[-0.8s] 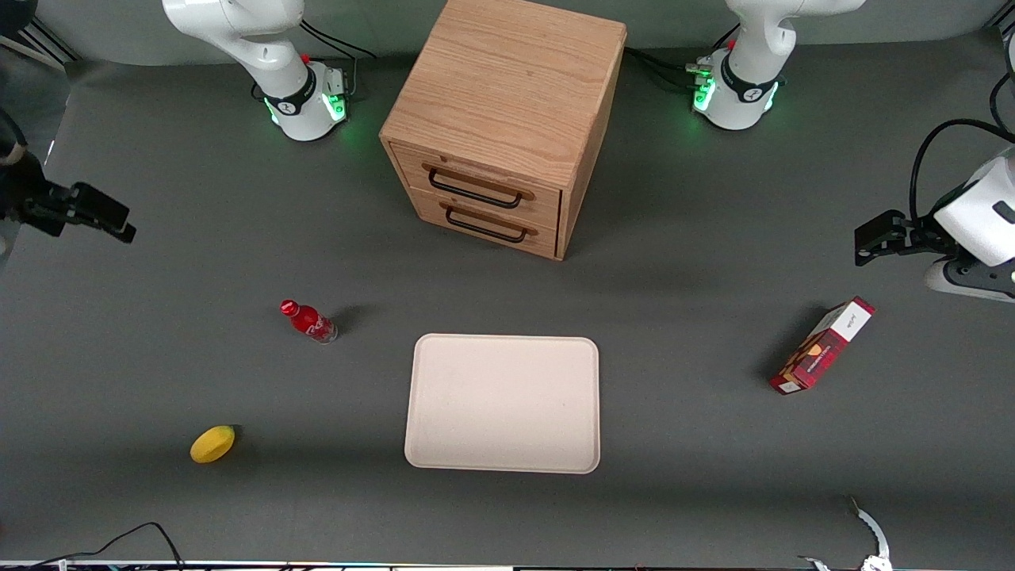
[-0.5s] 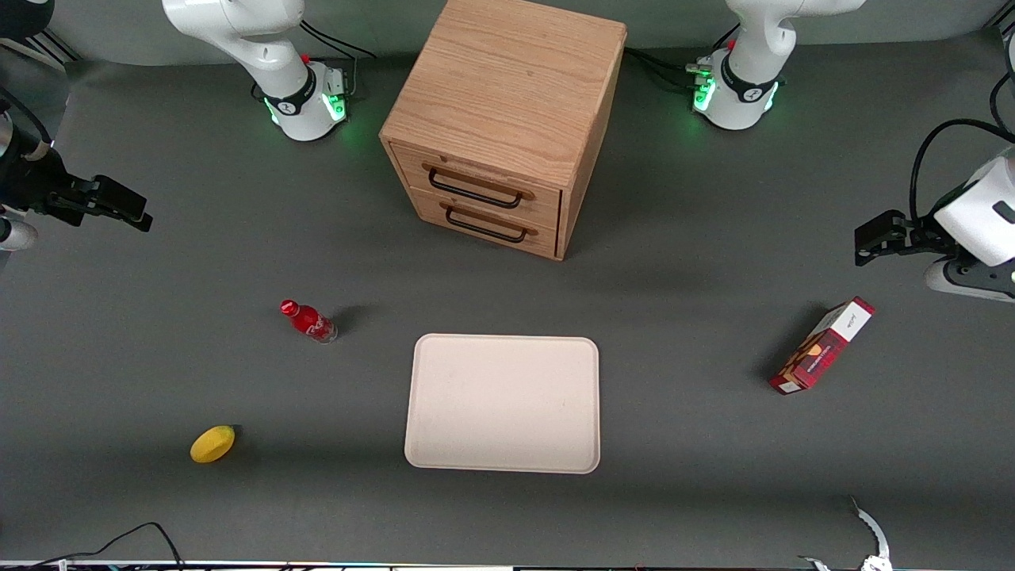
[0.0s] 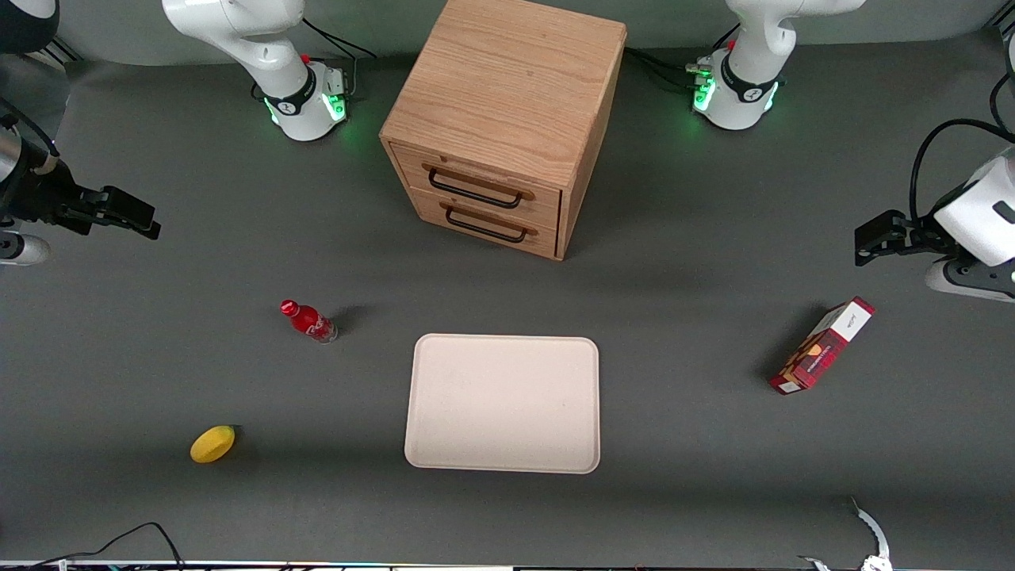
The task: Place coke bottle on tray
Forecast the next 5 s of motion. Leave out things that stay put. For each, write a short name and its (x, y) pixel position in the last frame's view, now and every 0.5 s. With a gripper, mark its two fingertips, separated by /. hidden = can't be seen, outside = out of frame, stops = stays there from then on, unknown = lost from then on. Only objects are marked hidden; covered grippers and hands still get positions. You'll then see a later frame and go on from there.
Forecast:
red coke bottle: (311, 322) (311, 322) (311, 322) (311, 322) (311, 322) (311, 322) (304, 319) (248, 293) (264, 306) (348, 356) (403, 398)
gripper: (94, 230)/(156, 234) (143, 269)/(203, 269) (231, 313)/(281, 311) (272, 316)/(316, 313) (274, 314)/(317, 311) (286, 316)/(303, 314) (279, 311)/(295, 310) (195, 277)/(215, 276) (203, 299)/(223, 297) (355, 358)/(373, 357) (393, 397)/(409, 396)

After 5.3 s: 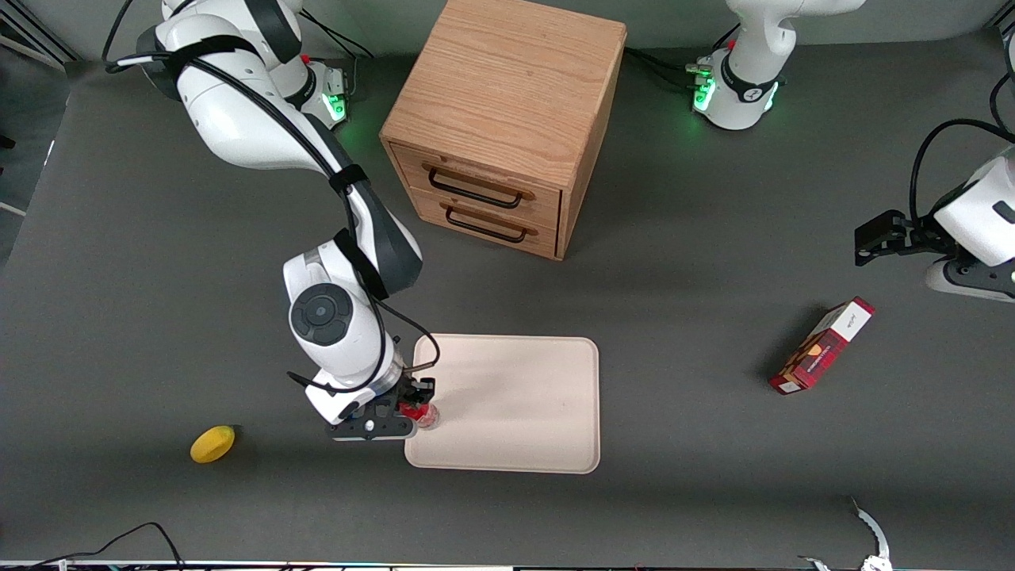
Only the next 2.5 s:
gripper: (400, 406)/(416, 405) (405, 410)/(427, 409) (386, 411)/(436, 410) (299, 373)/(355, 371) (192, 294)/(251, 288) (143, 242)/(205, 239)

